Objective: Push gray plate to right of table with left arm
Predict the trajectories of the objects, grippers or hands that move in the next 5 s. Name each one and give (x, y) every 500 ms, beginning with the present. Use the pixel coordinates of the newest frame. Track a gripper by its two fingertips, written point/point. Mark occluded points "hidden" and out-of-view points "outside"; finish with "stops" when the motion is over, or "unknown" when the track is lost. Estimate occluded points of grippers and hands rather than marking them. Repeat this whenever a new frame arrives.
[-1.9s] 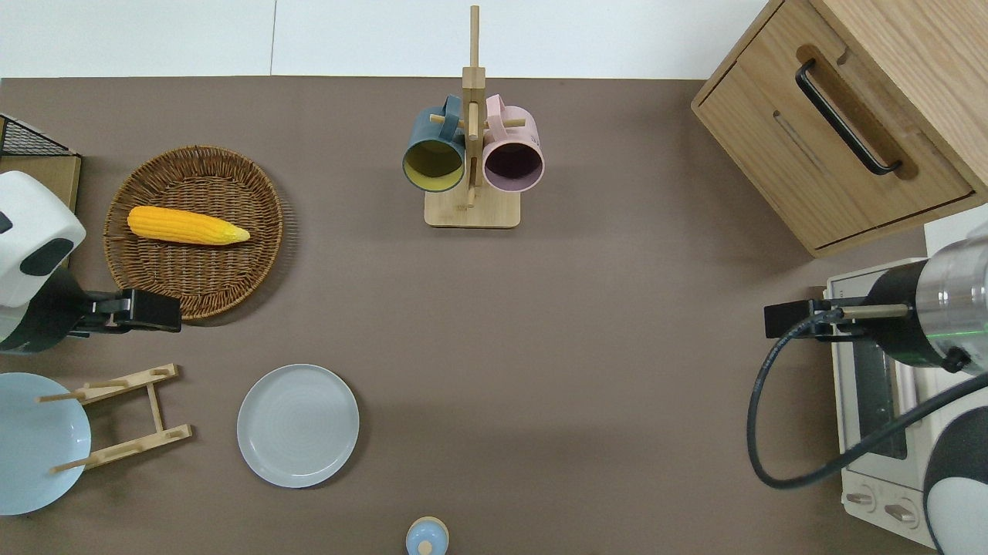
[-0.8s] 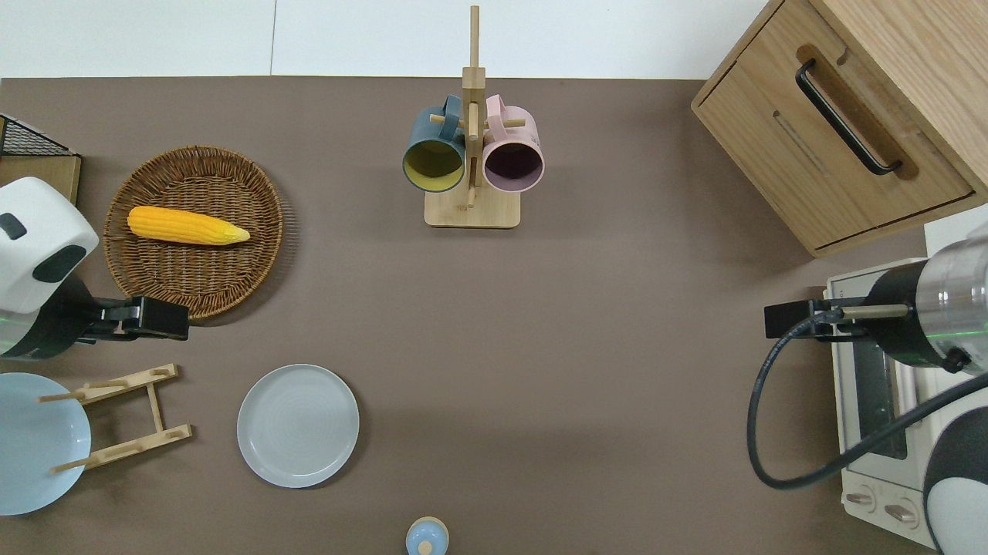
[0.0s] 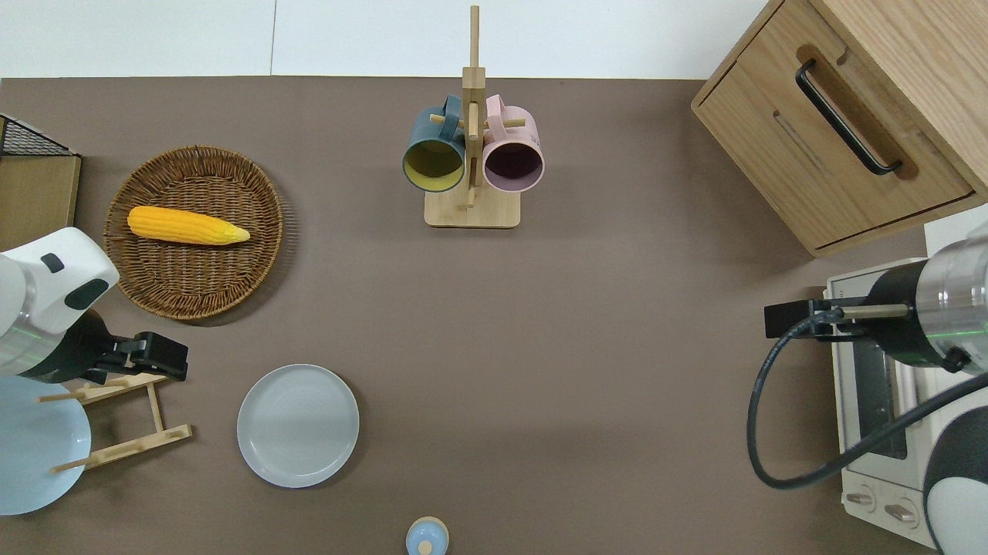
gray plate: (298, 426) (298, 426) (298, 426) (298, 426) (298, 426) (298, 426) (298, 426) (297, 427) (295, 427) (307, 423) (332, 420)
robot's left gripper: (182, 373)/(107, 378) (194, 408)/(123, 415) (213, 439)/(145, 449) (230, 444)/(170, 457) (244, 441)/(192, 454) (250, 442)/(205, 453) (258, 439)/(216, 449) (253, 441)/(234, 445) (245, 441)/(244, 441) (253, 440)/(252, 441) (280, 439)/(279, 439)

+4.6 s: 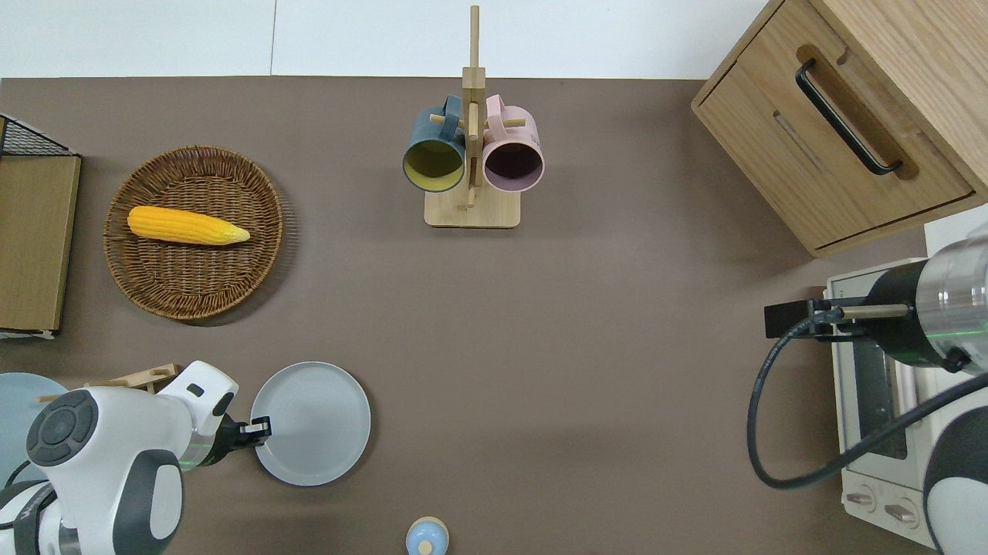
gray plate: (310, 422) (338, 419) (370, 418) (413, 418) (453, 420) (483, 425) (513, 422) (545, 412) (570, 404) (578, 401) (579, 401)
robot's left gripper: (260, 440)/(259, 440) (287, 438)/(286, 439) (317, 440)/(316, 440) (362, 443)/(361, 443) (406, 451)/(405, 452) (439, 456)/(438, 457) (462, 454)/(461, 455) (506, 445)/(505, 446) (532, 440)/(531, 441) (545, 435)/(532, 446) (556, 427)/(515, 462)

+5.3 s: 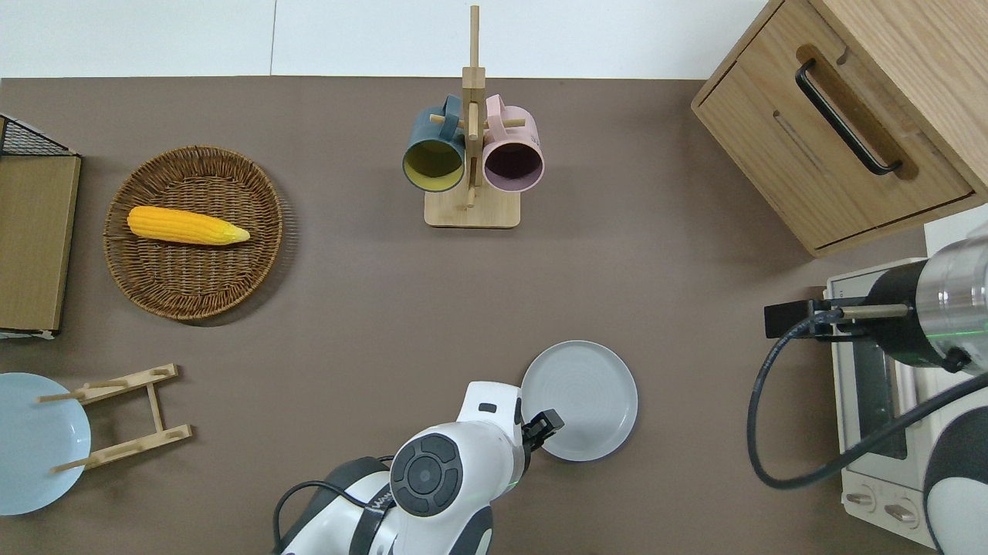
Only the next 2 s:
robot's left gripper: (549, 428)/(505, 463) (485, 399)/(434, 429) (379, 371)/(319, 389) (285, 335)/(220, 349) (240, 314)/(167, 317)

